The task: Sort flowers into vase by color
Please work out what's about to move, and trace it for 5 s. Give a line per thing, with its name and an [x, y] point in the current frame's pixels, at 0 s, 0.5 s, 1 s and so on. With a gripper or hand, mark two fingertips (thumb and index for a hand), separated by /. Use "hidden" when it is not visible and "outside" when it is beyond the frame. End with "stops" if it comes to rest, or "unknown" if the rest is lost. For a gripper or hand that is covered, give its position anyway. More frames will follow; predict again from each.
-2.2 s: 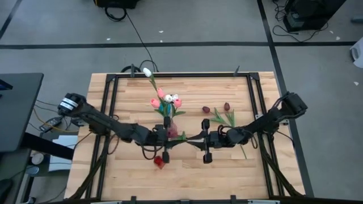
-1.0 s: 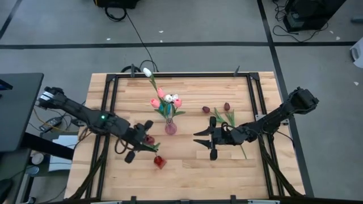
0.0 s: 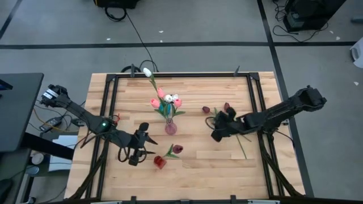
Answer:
dark red tulip: [220, 119] [220, 119] [220, 120] [221, 120] [221, 121] [215, 119] [204, 117] [196, 116] [198, 115] [195, 115] [189, 116]
robot's left gripper: [158, 144]/[155, 153] [158, 145]/[156, 153] [158, 145]/[156, 153] [158, 145]/[156, 153] [158, 145]/[156, 153] [157, 144]/[155, 152] [164, 128]/[164, 136] [174, 122]/[175, 131] [188, 118]/[188, 127] [192, 118]/[192, 127] [192, 122]/[192, 122]
robot's right gripper: [211, 124]/[213, 120] [218, 121]/[220, 119] [222, 123]/[223, 122] [221, 123]/[222, 120] [225, 125]/[228, 121] [226, 126]/[226, 125] [206, 119]/[206, 118] [195, 123]/[195, 122] [193, 120]/[193, 119] [190, 121]/[190, 120] [190, 124]/[190, 122]

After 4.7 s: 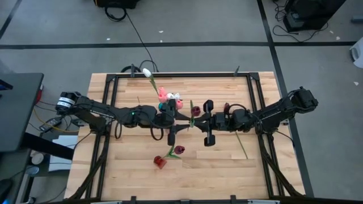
dark red tulip: [194, 115] [186, 117] [166, 142] [151, 156] [151, 154] [154, 157] [155, 165] [153, 175] stops
dark red tulip: [233, 124] [233, 124] [233, 124] [233, 124] [233, 124] [233, 124] [233, 124] [233, 124] [233, 124] [231, 124] [221, 117]
robot's left gripper: [192, 119]/[192, 125] [190, 123]/[190, 123] [162, 146]/[162, 147] [155, 161]/[154, 161] [155, 156]/[155, 157] [159, 156]/[156, 162] [158, 151]/[154, 159] [159, 143]/[158, 152] [159, 142]/[158, 151] [159, 142]/[158, 151] [157, 134]/[156, 143]
robot's right gripper: [189, 122]/[189, 120] [192, 129]/[192, 124] [204, 140]/[203, 134] [207, 134]/[207, 128] [207, 133]/[208, 128] [204, 135]/[204, 130] [202, 135]/[202, 129] [226, 130]/[230, 127] [230, 129]/[234, 126] [237, 133]/[241, 130] [233, 129]/[233, 129]

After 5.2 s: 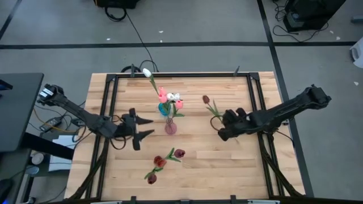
dark red tulip: [216, 112] [201, 114] [178, 120] [168, 121] [158, 123] [147, 129] [149, 136] [156, 150] [159, 157] [162, 161] [162, 161]
robot's left gripper: [153, 122]/[155, 131] [158, 120]/[158, 130] [173, 120]/[173, 131] [176, 121]/[176, 128] [163, 128]/[163, 129] [156, 139]/[156, 140] [156, 146]/[156, 146] [162, 153]/[161, 155] [161, 152]/[158, 160] [157, 150]/[154, 159] [150, 153]/[147, 161]
robot's right gripper: [223, 123]/[223, 123] [202, 125]/[202, 125] [181, 129]/[181, 129] [171, 131]/[171, 130] [182, 136]/[182, 131] [197, 130]/[198, 126] stops

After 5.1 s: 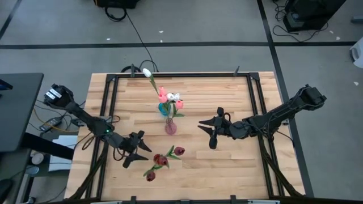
dark red tulip: [174, 153] [174, 153] [178, 144] [184, 130] [190, 116] [201, 119] stops
dark red tulip: [151, 173] [151, 173] [162, 165] [181, 151] [199, 137] [202, 144] [205, 141] stops
dark red tulip: [162, 161] [162, 161] [169, 155] [180, 145] [192, 134] [197, 142] [200, 140] stops
red glass vase: [160, 160] [160, 160] [165, 156] [174, 148] [182, 140] [187, 141] stops
robot's left gripper: [151, 152]/[148, 160] [157, 151]/[154, 164] [167, 154]/[164, 166] [179, 148]/[178, 158] [192, 135]/[193, 142] [197, 136]/[198, 142] [200, 133]/[201, 139] [198, 134]/[200, 143] [186, 131]/[187, 143] [167, 124]/[166, 136] [153, 118]/[154, 129]
robot's right gripper: [198, 126]/[199, 122] [198, 126]/[199, 122] [198, 127]/[199, 123] [200, 128]/[200, 125] [203, 133]/[204, 129] [206, 133]/[206, 129] [210, 137]/[210, 133] [210, 136]/[210, 133] [215, 129]/[216, 126] [221, 120]/[221, 117] [227, 112]/[228, 109]

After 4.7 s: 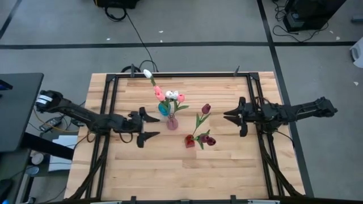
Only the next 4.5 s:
human hand: outside outside outside outside outside outside outside outside [0, 197]/[5, 192] [0, 187]/[6, 182]
robot's left gripper: [161, 121]/[161, 133] [151, 118]/[151, 129] [147, 119]/[146, 130] [146, 131]/[142, 141] [145, 135]/[139, 146] [145, 135]/[139, 146] [140, 131]/[133, 142] stops
robot's right gripper: [224, 117]/[224, 114] [229, 111]/[230, 107] [230, 111]/[231, 107] [232, 106]/[232, 103] stops

